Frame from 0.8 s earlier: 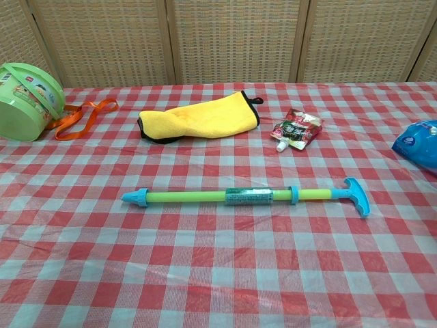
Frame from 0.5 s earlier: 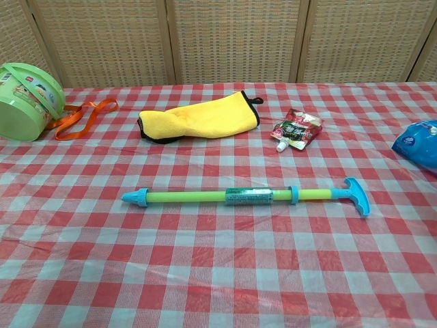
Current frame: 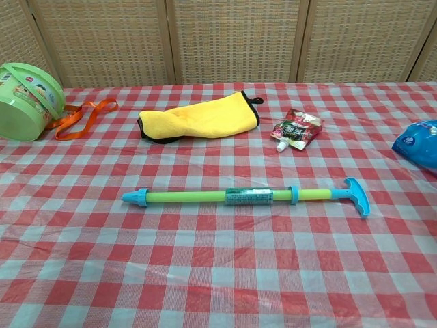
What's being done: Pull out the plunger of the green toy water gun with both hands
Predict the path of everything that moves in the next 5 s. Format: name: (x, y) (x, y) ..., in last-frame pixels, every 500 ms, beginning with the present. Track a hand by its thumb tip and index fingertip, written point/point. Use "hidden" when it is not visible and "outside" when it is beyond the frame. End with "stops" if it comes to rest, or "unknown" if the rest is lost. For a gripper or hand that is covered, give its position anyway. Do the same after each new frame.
green toy water gun: (247, 196) (247, 196) (247, 196) (247, 196) (247, 196) (249, 198) (249, 194) (243, 174) (230, 145) (224, 133) (226, 129)
left robot hand: outside outside outside outside outside outside outside outside (23, 136)/(43, 99) (69, 142)/(87, 109) (93, 144)/(106, 115)
right robot hand: outside (436, 118)/(417, 83) (386, 161)/(369, 129) (344, 197)/(330, 168) (343, 202)/(332, 179) (343, 206)/(341, 189) (344, 189)/(347, 175) (340, 163)/(345, 150) (328, 139)/(334, 127) (322, 132)/(328, 120) (324, 133)/(330, 120)

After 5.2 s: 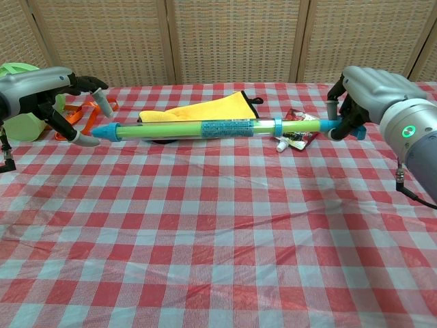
green toy water gun: (228, 128) (237, 126) (236, 128) (237, 126) (236, 128) (232, 128) (233, 127) (238, 141) (248, 161) (253, 160) (259, 169)
left robot hand: (98, 143)/(111, 115) (113, 136)/(128, 109) (128, 142)/(139, 119) (130, 137)/(136, 121) (106, 144)/(110, 126) (73, 152)/(77, 134) (63, 157)/(67, 139) (60, 160)/(71, 128) (50, 160)/(67, 99) (19, 154)/(30, 81) (5, 151)/(14, 73)
right robot hand: (326, 133)/(333, 120) (334, 131)/(341, 118) (333, 132)/(341, 120) (334, 134)/(343, 122) (348, 131)/(357, 118) (375, 126)/(383, 113) (396, 122)/(405, 109) (405, 132)/(410, 112) (411, 149)/(407, 108) (424, 148)/(418, 83) (434, 143)/(421, 79)

